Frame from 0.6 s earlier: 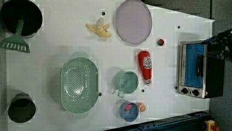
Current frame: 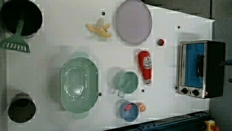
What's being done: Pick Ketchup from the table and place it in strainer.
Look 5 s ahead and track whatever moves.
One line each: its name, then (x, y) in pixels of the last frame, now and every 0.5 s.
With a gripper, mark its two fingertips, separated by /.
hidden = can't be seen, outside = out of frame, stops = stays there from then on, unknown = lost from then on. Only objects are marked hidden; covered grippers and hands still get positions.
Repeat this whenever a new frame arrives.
red plush ketchup bottle: (145, 66) (145, 66) (145, 66) (145, 66) (145, 66) (144, 65) (145, 65) (160, 65) (183, 61) (155, 67) (127, 73)
black two-finger gripper: (220, 64)/(228, 64) (191, 66)/(199, 66) (167, 67)/(175, 67) (156, 68)/(166, 68) (146, 70)/(157, 69) (139, 70)/(151, 69) (142, 68)/(149, 68) (157, 68)/(163, 68) (178, 64)/(184, 65) (150, 71)/(157, 71) (121, 77)/(129, 78)

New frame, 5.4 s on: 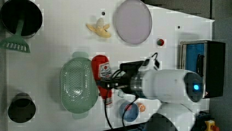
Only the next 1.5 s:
red plush ketchup bottle: (103, 78) (91, 80) (79, 83) (77, 83)
black two-finger gripper: (96, 83)/(105, 84) (88, 82)/(98, 82) (79, 81)/(92, 81) (97, 73)/(109, 74)

